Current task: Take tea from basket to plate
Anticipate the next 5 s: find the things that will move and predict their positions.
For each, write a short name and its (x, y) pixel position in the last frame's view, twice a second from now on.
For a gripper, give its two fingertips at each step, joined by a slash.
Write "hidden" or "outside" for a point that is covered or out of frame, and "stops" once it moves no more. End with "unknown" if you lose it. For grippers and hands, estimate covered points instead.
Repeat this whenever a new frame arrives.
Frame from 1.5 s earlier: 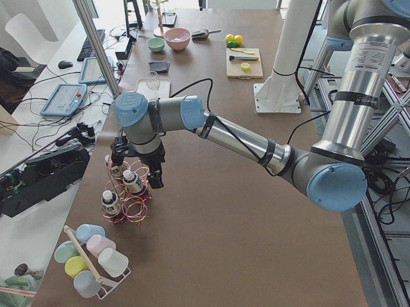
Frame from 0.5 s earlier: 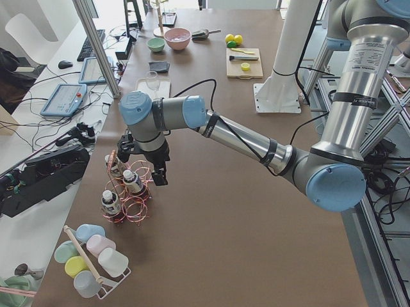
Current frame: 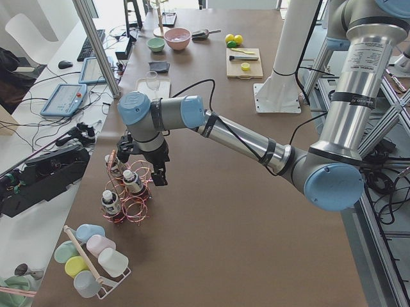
robot's left gripper: (165, 184)/(167, 163) (165, 186)/(167, 164) (163, 191)/(161, 169) (140, 186)/(129, 166) (128, 172)/(105, 166) (116, 169)/(90, 171) (113, 165)/(88, 168) (117, 164)/(92, 167) (118, 163)/(96, 166) (119, 162)/(106, 163) (118, 159)/(112, 159)
robot's right gripper: (201, 10)/(201, 5) (201, 12)/(201, 8) (201, 11)/(201, 7) (206, 12)/(207, 8) (207, 13)/(207, 8) (207, 11)/(206, 6) (204, 8)/(202, 3) (199, 5)/(195, 3) (195, 12)/(188, 12) (192, 22)/(183, 20) (194, 33)/(184, 32)

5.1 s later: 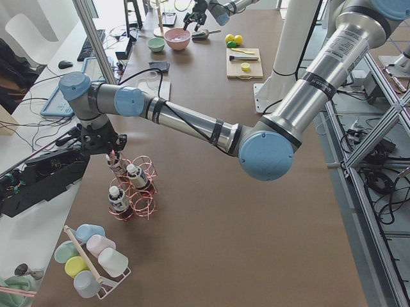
copper wire basket: (133, 186) (152, 158) (170, 132) (181, 115) (193, 98) (204, 84) (213, 82) (215, 81) (216, 81) (217, 80) (218, 78)
tea bottle with white cap: (119, 168) (138, 143) (156, 118) (168, 102) (181, 86) (193, 73) (203, 72) (205, 72) (206, 72) (207, 70) (209, 68)
tea bottle with white cap: (140, 180) (159, 153) (177, 127) (189, 110) (200, 94) (211, 80) (221, 78) (222, 78) stops
tea bottle with white cap: (120, 201) (140, 174) (159, 147) (171, 129) (184, 110) (197, 94) (207, 93) (207, 91) (207, 89) stops
robot's left gripper: (118, 156)/(112, 157) (138, 133)/(132, 134) (164, 96)/(159, 97) (184, 70)/(180, 70) (198, 53)/(194, 54) (205, 52)/(201, 53) (211, 54)/(207, 55) (209, 54)/(205, 55) (215, 50)/(211, 51) (216, 50)/(212, 51) (220, 48)/(216, 49)
robot's right gripper: (195, 32)/(184, 31) (200, 32)/(189, 32) (205, 39)/(193, 38) (206, 40)/(193, 40) (206, 40)/(193, 40) (208, 39)/(195, 38) (208, 40)/(195, 39) (208, 40)/(196, 40) (209, 40)/(197, 40) (211, 42)/(198, 42) (212, 44)/(200, 44)

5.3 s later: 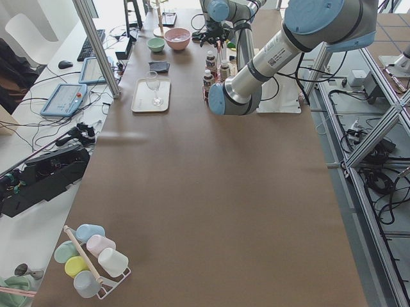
tea bottle with white cap: (211, 66) (212, 66) (212, 66) (213, 66) (213, 67) (213, 68) (213, 67) (213, 67) (212, 59) (211, 50) (211, 42)
robot's right gripper: (214, 47)/(201, 47) (216, 51)/(203, 50) (217, 52)/(205, 51) (221, 55)/(208, 54) (219, 56)/(207, 55) (214, 57)/(209, 56) (213, 57)/(208, 56) (213, 57)/(208, 56) (213, 53)/(208, 52) (210, 38)/(206, 37) (209, 28)/(204, 27)

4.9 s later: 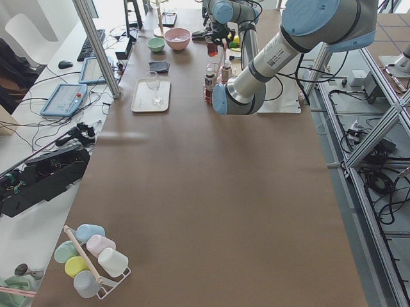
copper wire basket: (221, 77) (221, 77) (220, 77) (219, 77) (218, 77) (203, 88) (187, 99) (171, 119) (153, 143) (142, 159) (139, 174)
tea bottle with white cap: (211, 42) (210, 42) (200, 45) (186, 49) (171, 53) (163, 56) (155, 59) (156, 63) (157, 66) (159, 68) (160, 71)
tea bottle with white cap: (227, 75) (227, 75) (226, 75) (225, 74) (224, 74) (209, 84) (195, 96) (178, 116) (161, 140) (151, 155) (148, 169)
tea bottle with white cap: (209, 84) (209, 84) (209, 84) (209, 85) (208, 85) (192, 97) (174, 110) (155, 130) (134, 154) (123, 171) (120, 186)
robot's left gripper: (228, 49)/(224, 50) (228, 49)/(224, 50) (228, 50)/(224, 51) (228, 50)/(224, 51) (220, 49)/(216, 50) (208, 54)/(204, 54) (189, 66)/(184, 67) (166, 87)/(161, 88) (145, 111)/(140, 112) (134, 128)/(129, 129) (130, 144)/(125, 145)
robot's right gripper: (209, 28)/(204, 27) (209, 27)/(204, 26) (197, 30)/(192, 29) (180, 34)/(175, 32) (166, 42)/(163, 39) (157, 44)/(154, 42) (148, 46)/(146, 43) (149, 52)/(147, 50) (153, 57)/(150, 55) (155, 60)/(153, 58) (157, 61)/(153, 57)

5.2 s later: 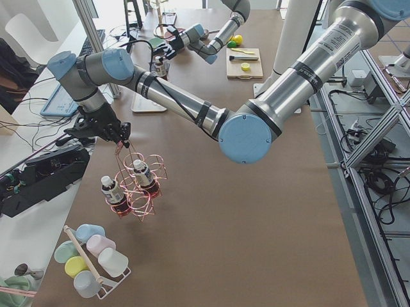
copper wire basket: (137, 184) (137, 181) (137, 178) (137, 176) stops
tea bottle with white cap: (116, 196) (116, 193) (116, 190) (117, 188) (117, 186) stops
robot's left gripper: (128, 147)/(123, 147) (123, 155)/(118, 156) (121, 159)/(115, 160) (125, 158)/(107, 159) (135, 148)/(112, 148) (168, 161)/(149, 153) (197, 209)/(186, 190) (217, 235)/(207, 212) (216, 231)/(209, 207) (208, 214)/(205, 192) (206, 208)/(205, 187)
robot's right gripper: (159, 61)/(153, 56) (163, 59)/(156, 52) (176, 59)/(168, 54) (193, 64)/(185, 59) (201, 58)/(196, 53) (204, 43)/(203, 39) (211, 27)/(212, 21) (209, 10)/(210, 4) stops

